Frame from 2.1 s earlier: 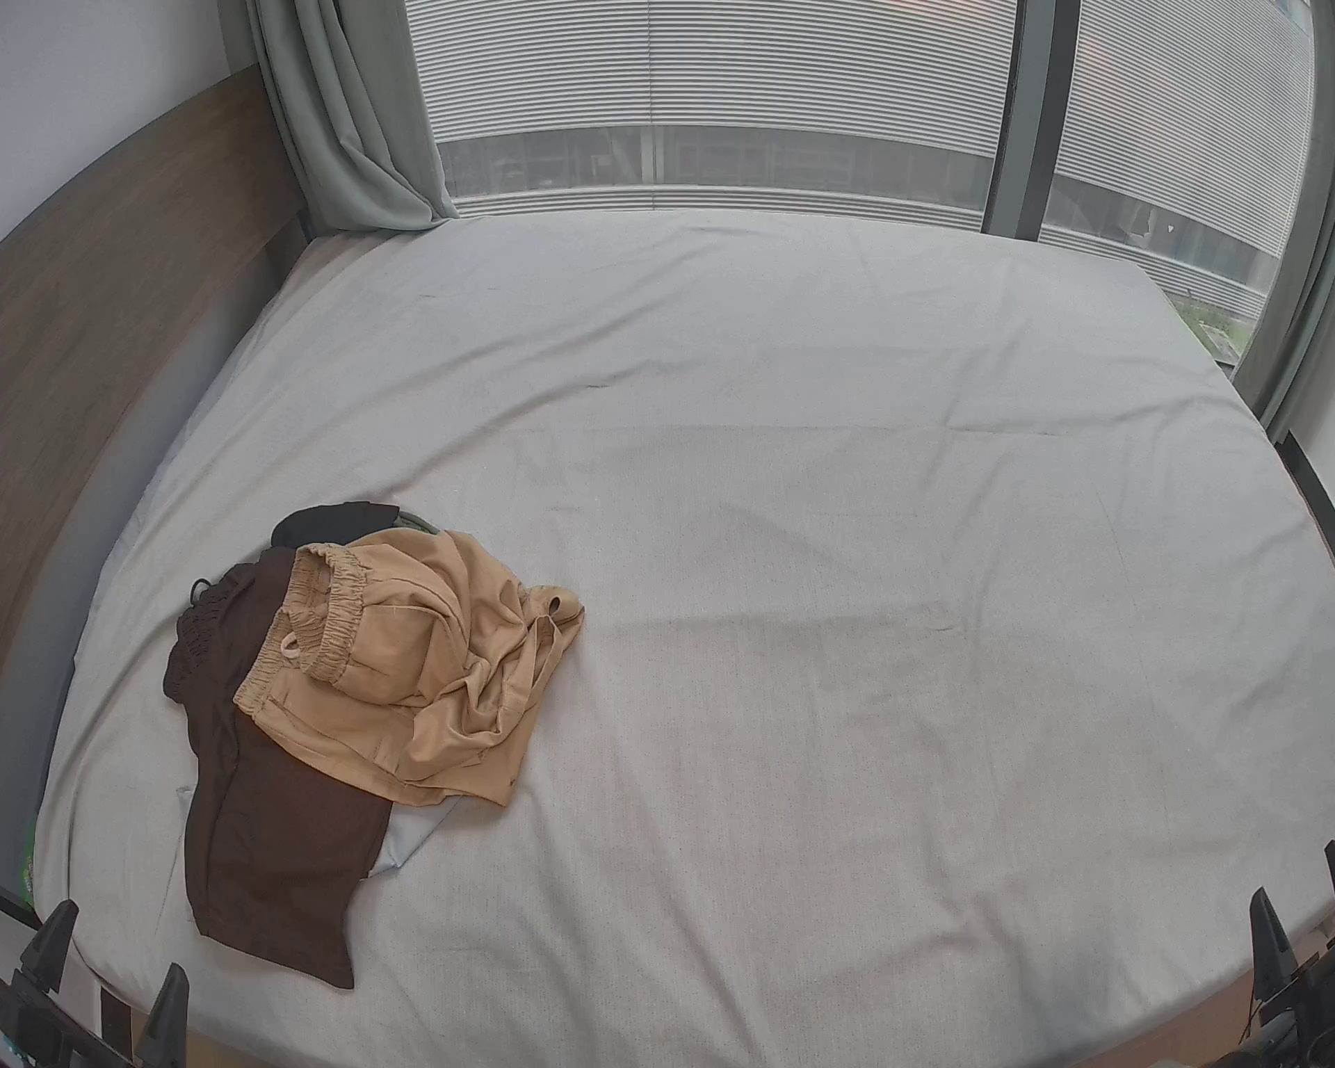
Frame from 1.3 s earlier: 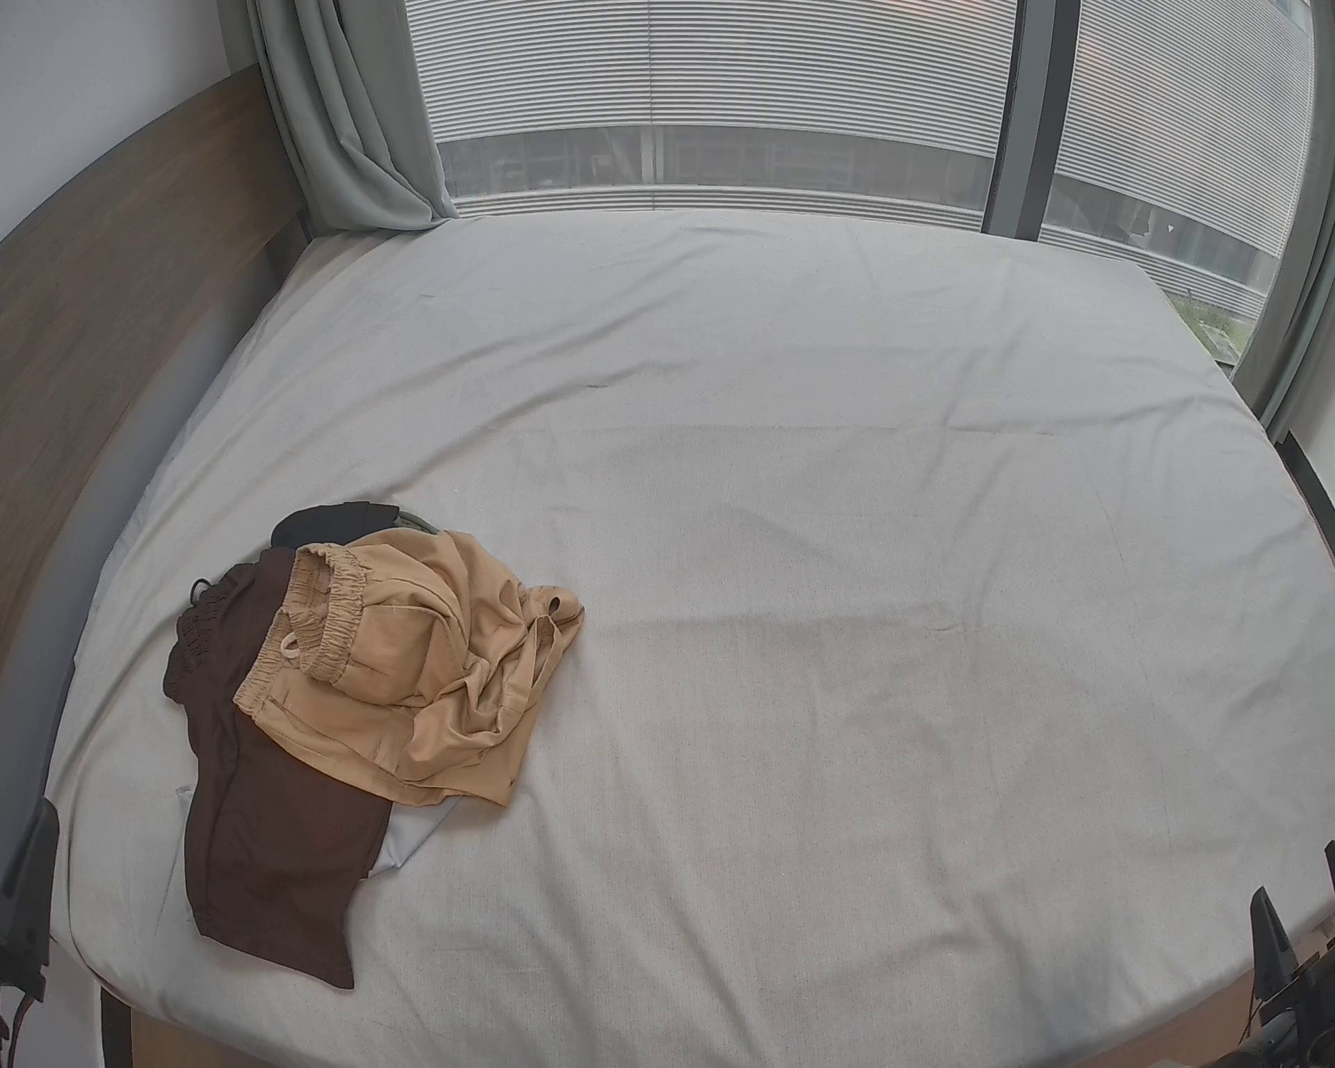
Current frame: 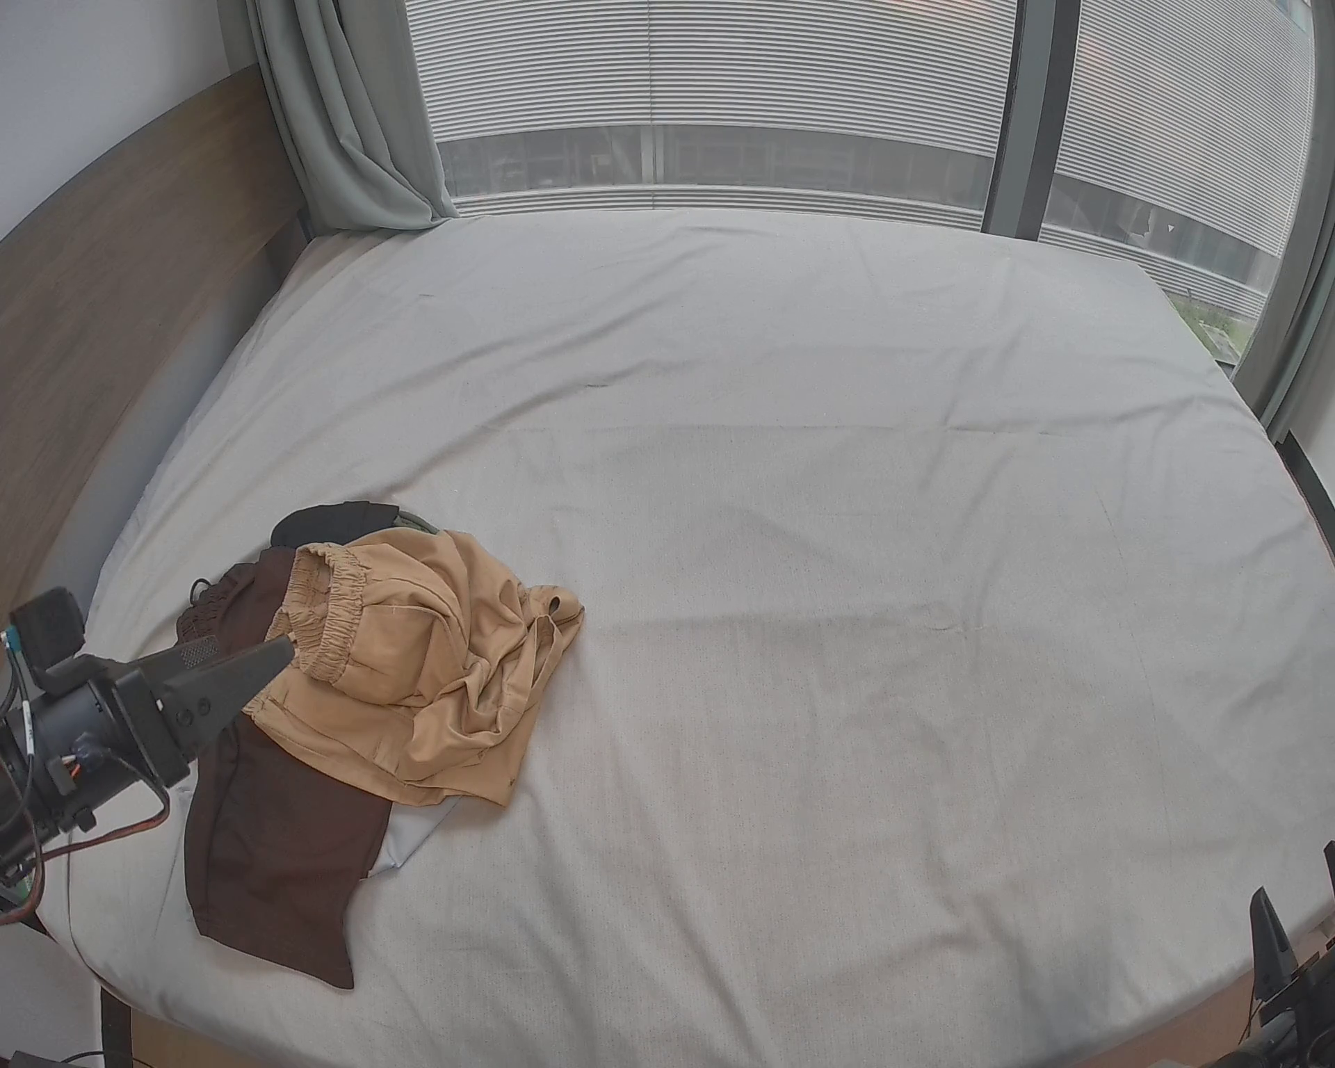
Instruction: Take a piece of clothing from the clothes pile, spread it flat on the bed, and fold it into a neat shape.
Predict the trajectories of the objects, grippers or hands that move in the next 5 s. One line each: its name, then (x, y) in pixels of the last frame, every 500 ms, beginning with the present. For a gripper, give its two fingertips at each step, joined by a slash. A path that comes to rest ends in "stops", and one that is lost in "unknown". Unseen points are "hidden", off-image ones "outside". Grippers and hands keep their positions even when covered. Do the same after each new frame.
tan drawstring shorts: (411, 663) (411, 663) (411, 663) (411, 663) (411, 663) (411, 663) (411, 662) (413, 660) (420, 659) (429, 658) (446, 650)
robot's left gripper: (215, 646)/(285, 649) (245, 622)/(319, 617) (278, 582)/(348, 568) (304, 603)/(367, 589) (348, 612)/(407, 593) (372, 609)/(431, 592) (394, 605)/(398, 604) (389, 596)/(393, 595) (394, 549)/(397, 547) (392, 528)/(396, 527) (411, 483)/(414, 479)

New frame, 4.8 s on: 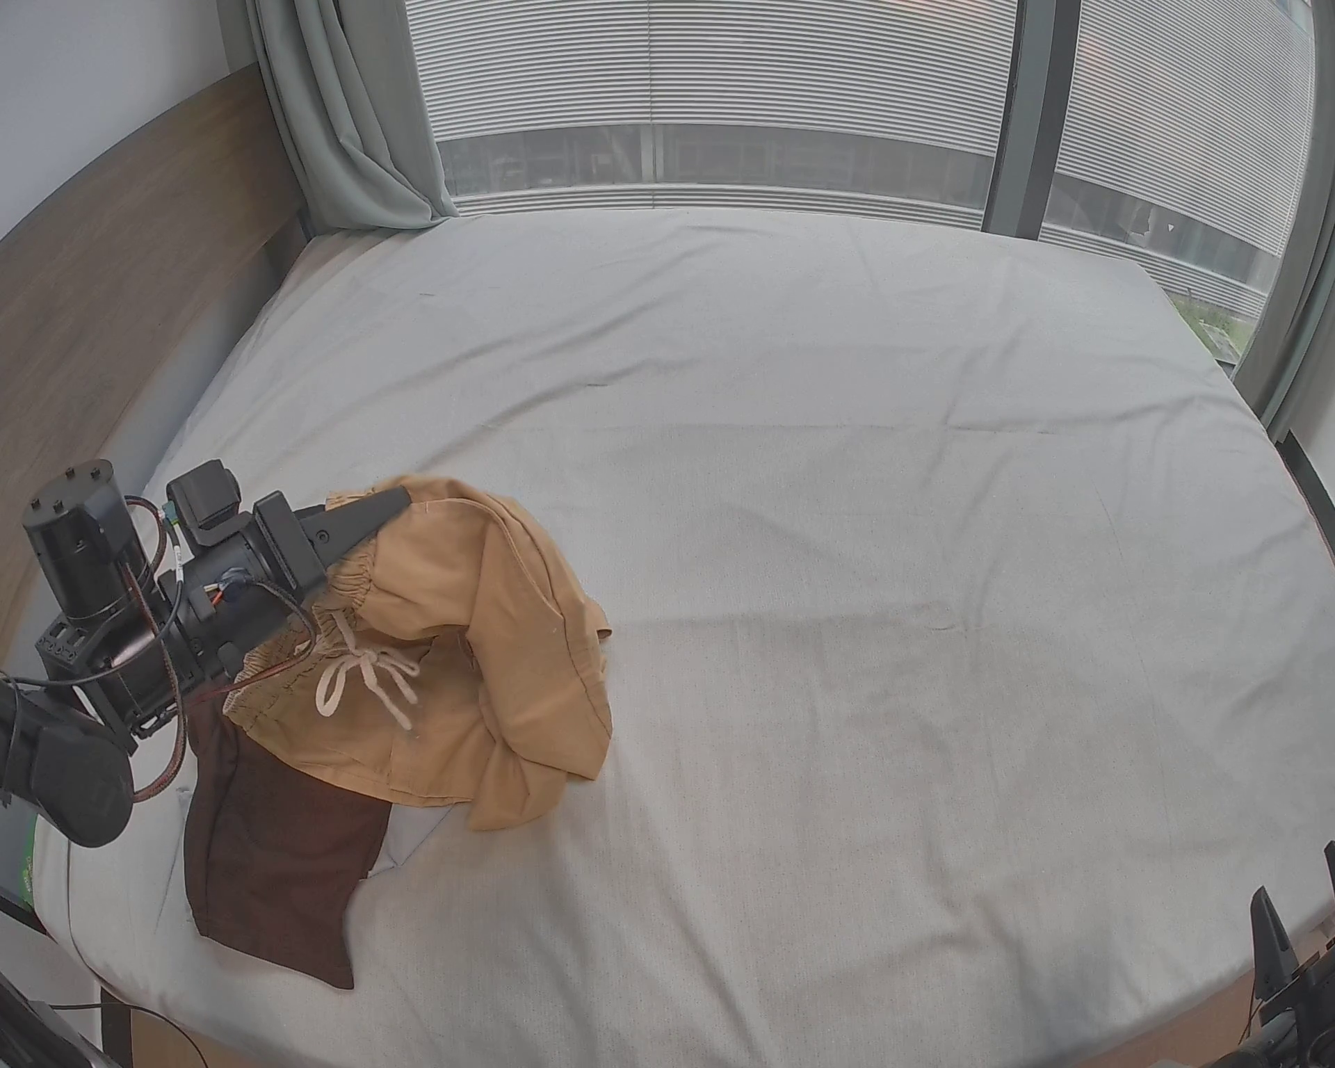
tan drawstring shorts: (434, 655) (465, 643) (521, 615) (572, 632) (684, 684) (989, 630) (822, 647) (763, 711) (751, 717) (740, 721) (735, 723)
robot's left gripper: (403, 503)/(406, 500) (438, 442)/(442, 436) (501, 382)/(504, 375) (591, 408)/(595, 402) (822, 475)/(828, 469) (1034, 242)/(1036, 230) (826, 369)/(829, 361) (662, 554)/(666, 550) (597, 605)/(602, 601) (524, 588)/(528, 584) (500, 589)/(504, 586)

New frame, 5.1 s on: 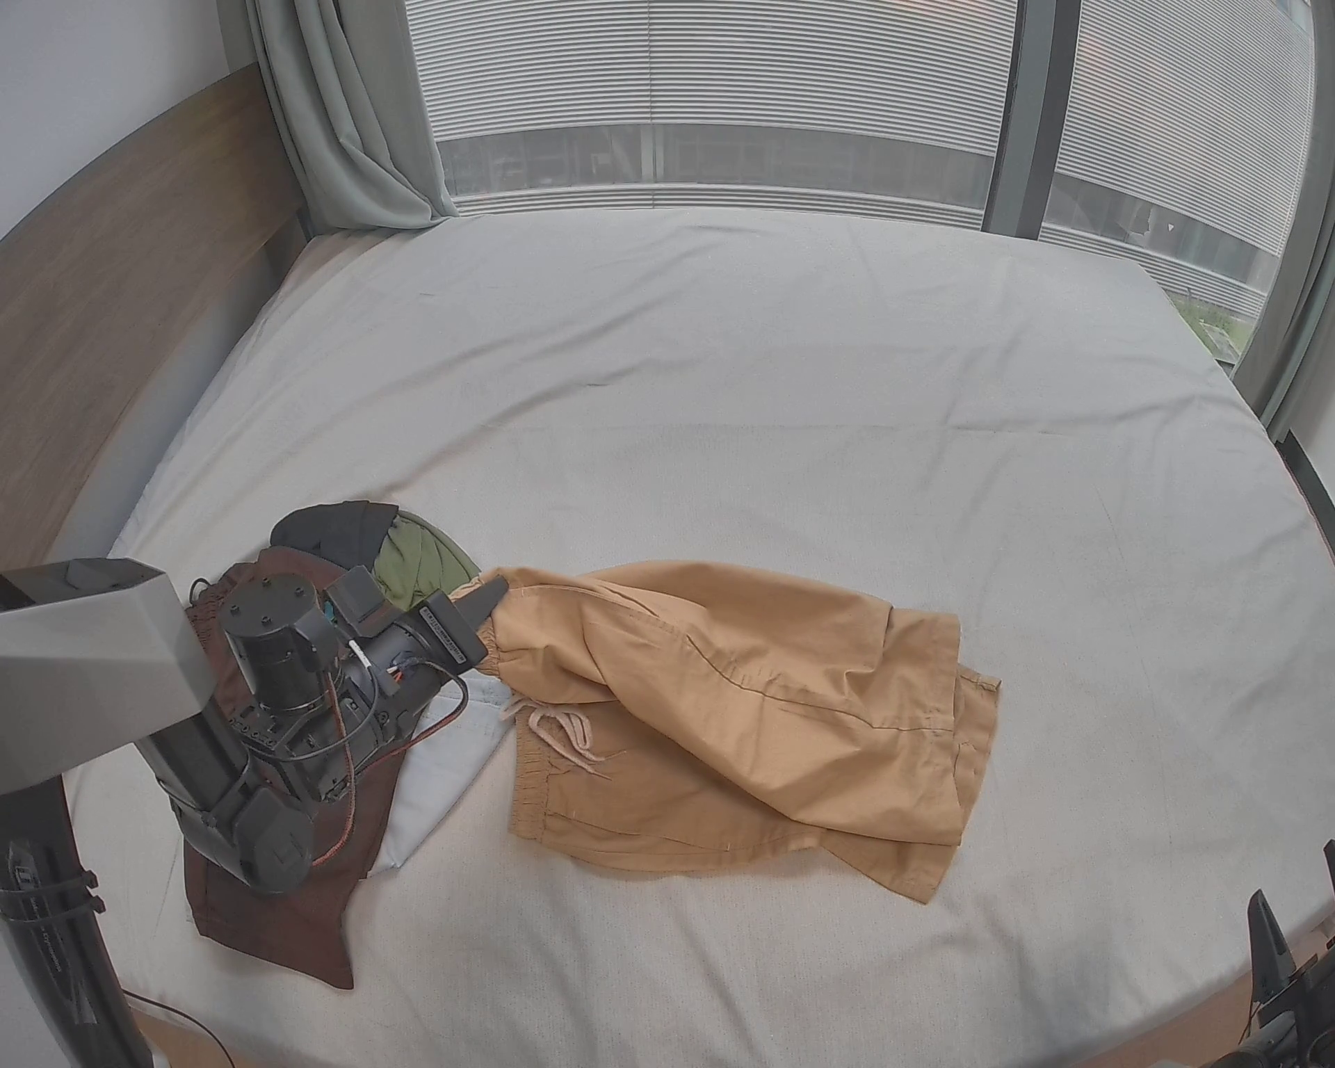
robot's right gripper: (1258, 892)/(1329, 843) (1273, 879)/outside (1310, 803)/outside (1251, 747)/(1317, 694) (1165, 707)/(1223, 657) (1064, 656)/(1116, 639) (983, 631)/(1031, 645) (932, 642)/(981, 669) (931, 677)/(982, 706) (919, 701)/(970, 732) (897, 699)/(947, 727)

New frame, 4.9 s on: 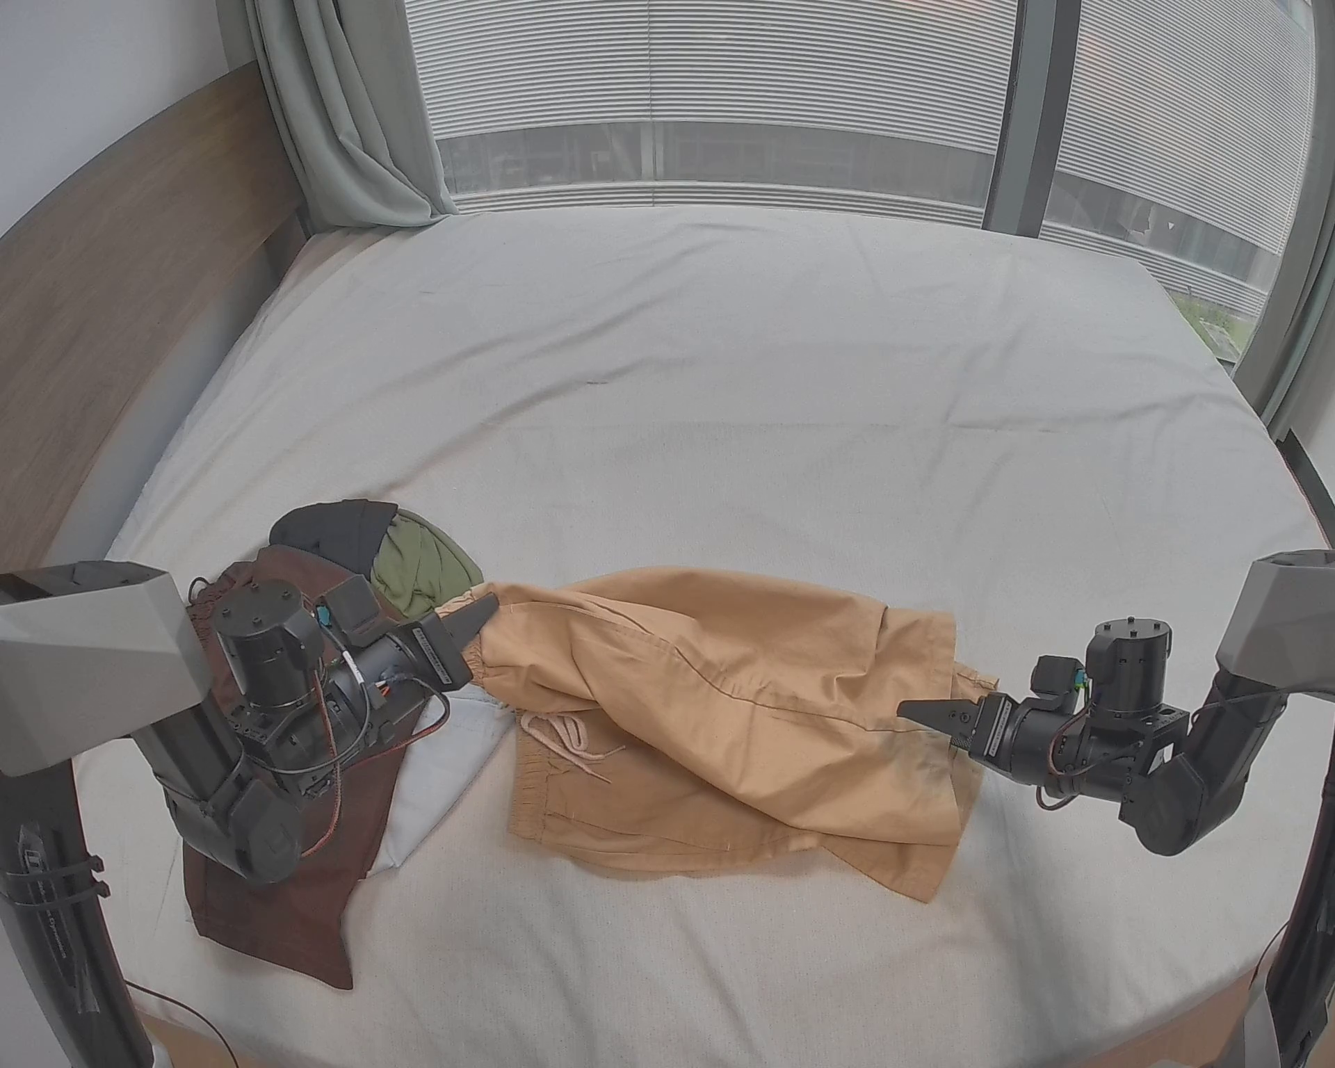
tan drawstring shorts: (732, 726) (732, 726) (732, 726) (734, 726) (734, 726) (734, 726) (733, 723) (723, 713) (705, 703) (693, 693) (703, 686)
robot's left gripper: (490, 605)/(495, 604) (492, 607)/(497, 605) (490, 604)/(495, 602) (489, 599)/(493, 598) (490, 598)/(494, 596) (492, 595)/(497, 594) (492, 590)/(497, 589) (480, 550)/(485, 549) (462, 535)/(466, 534) (425, 534)/(428, 533) (431, 530)/(435, 529)
robot's right gripper: (902, 705)/(954, 734) (877, 698)/(923, 729) (909, 723)/(912, 724) (923, 728)/(925, 730) (893, 703)/(936, 725) (876, 718)/(920, 739) (899, 720)/(901, 721) (924, 635)/(926, 637) (941, 589)/(943, 591) (948, 560)/(949, 561) (985, 521)/(986, 523)

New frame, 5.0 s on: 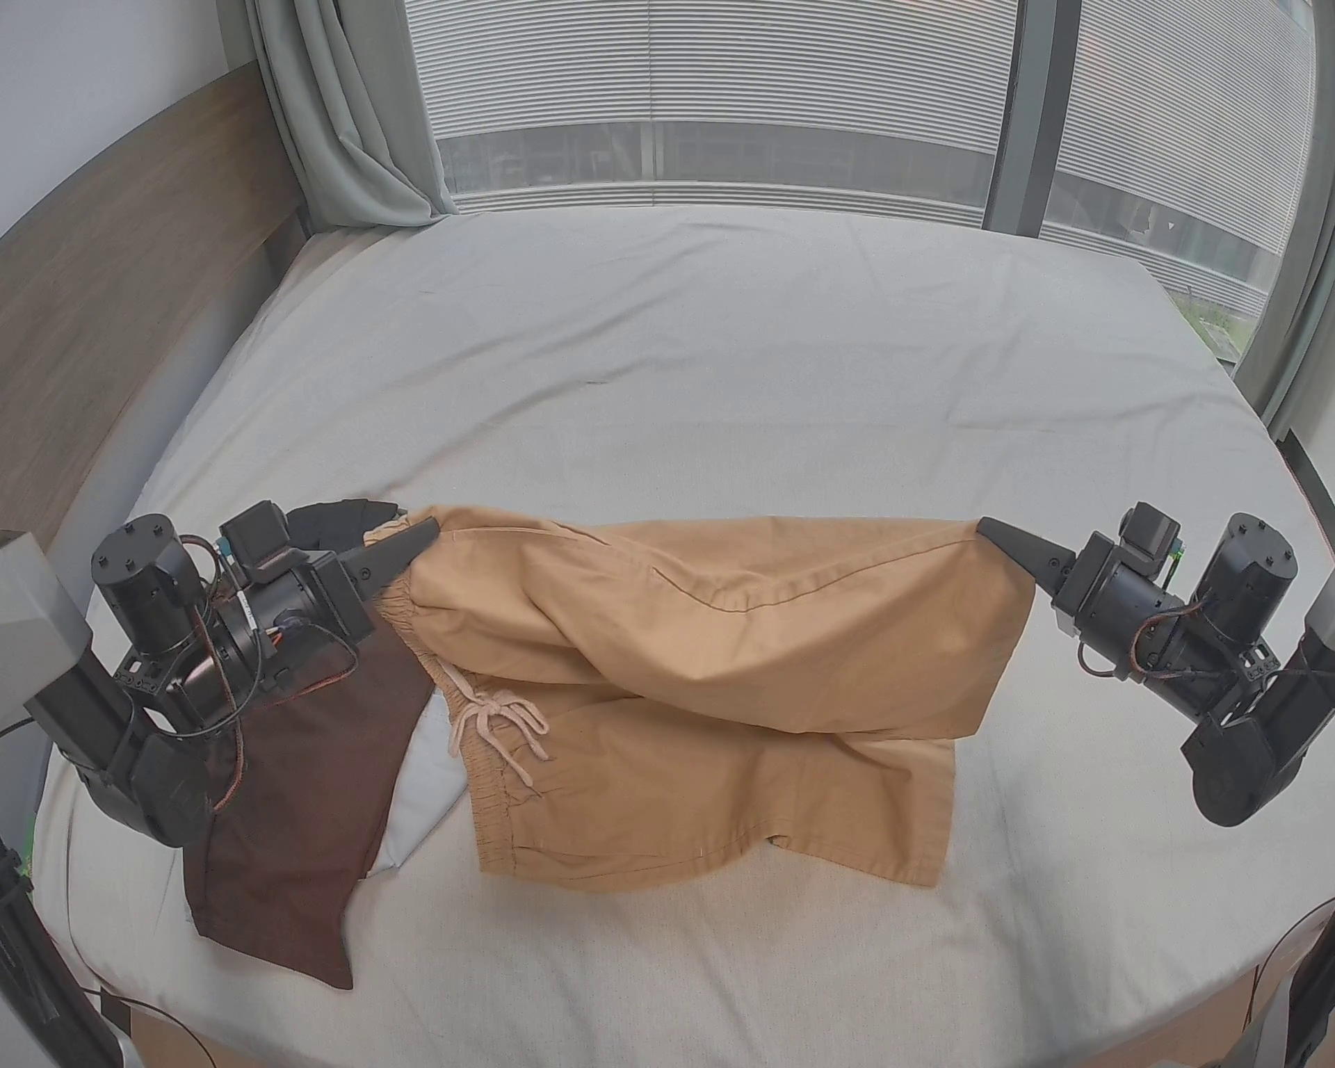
tan drawstring shorts: (703, 686) (706, 679) (709, 672) (711, 665) (710, 661) (708, 654) (707, 645) (706, 636) (696, 657) (690, 676) (688, 679)
robot's left gripper: (431, 530)/(435, 529) (430, 530)/(433, 529) (428, 523)/(431, 522) (418, 521)/(421, 521) (423, 533)/(426, 533) (437, 513)/(440, 512) (445, 499)/(448, 498) (444, 471)/(447, 469) (438, 471)/(444, 466) (422, 516)/(461, 481) (395, 566)/(433, 529)
robot's right gripper: (985, 521)/(986, 523) (1004, 506)/(1005, 508) (1019, 494)/(1020, 496) (1027, 493)/(1028, 495) (1020, 490)/(1021, 492) (985, 448)/(986, 450) (953, 437)/(954, 439) (933, 396)/(934, 398) (908, 383)/(922, 399) (887, 429)/(923, 461) (897, 474)/(932, 506)

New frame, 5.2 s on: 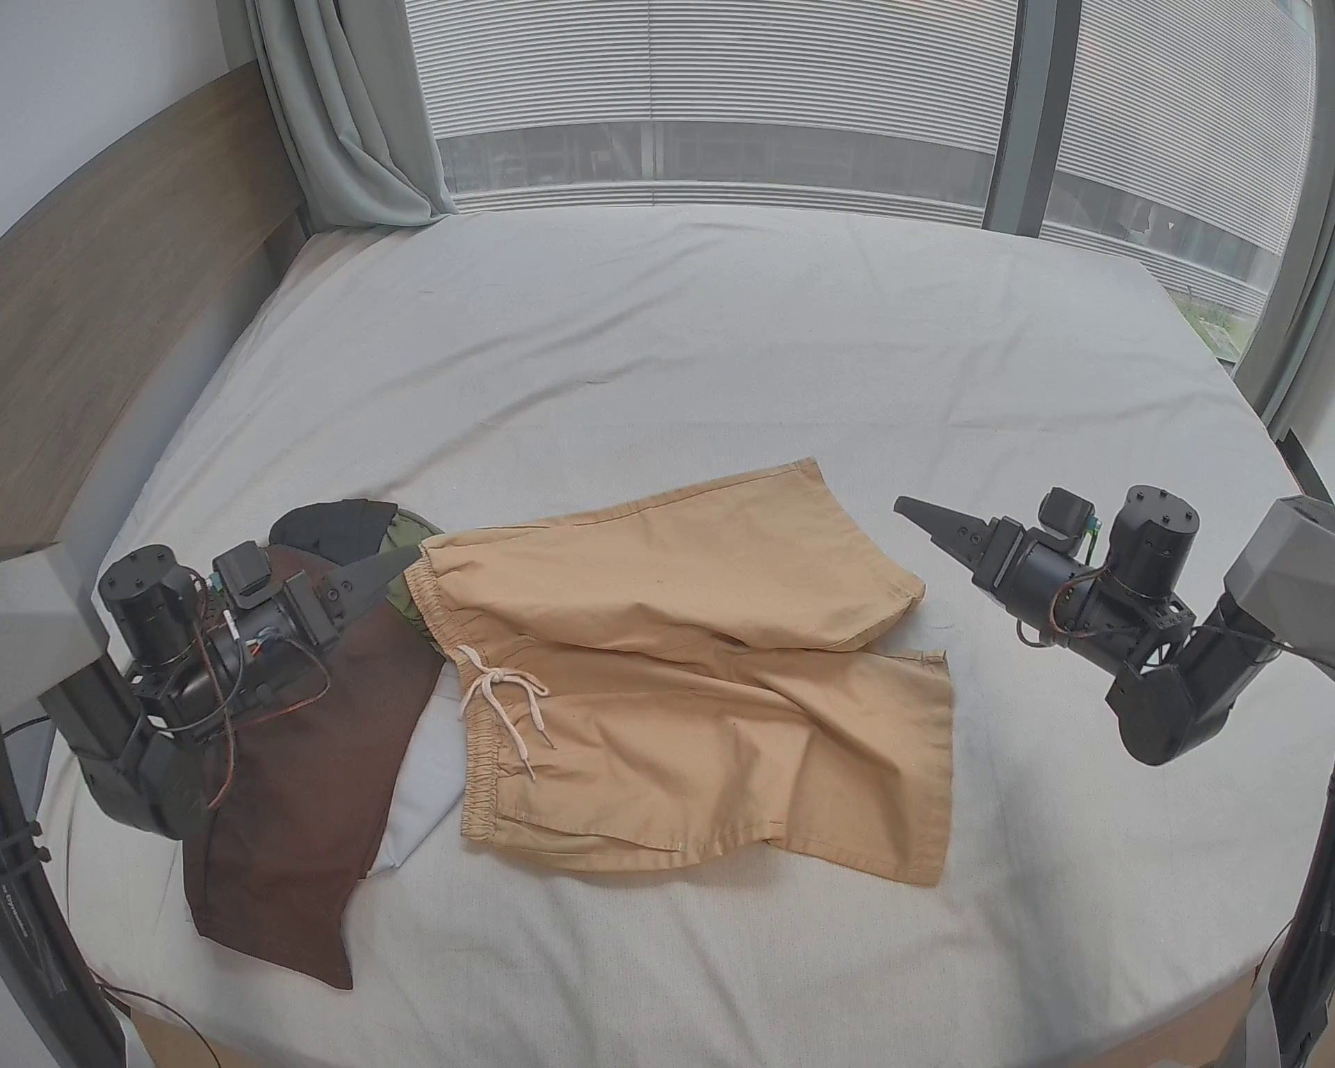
robot's left gripper: (387, 589)/(417, 557) (371, 594)/(402, 590) (391, 630)/(430, 637) (417, 703)/(455, 701) (429, 750)/(469, 745) (441, 785)/(483, 781) (461, 815)/(504, 812) (474, 819)/(516, 816) (494, 816)/(498, 816) stops
robot's right gripper: (901, 502)/(936, 533) (923, 563)/(956, 582) (926, 560)/(959, 577) (928, 555)/(960, 573) (932, 551)/(964, 569) (932, 550)/(965, 568) (932, 549)/(964, 568) (932, 550)/(964, 568) (922, 665)/(968, 672) (917, 751)/(968, 751) (910, 823)/(965, 816)

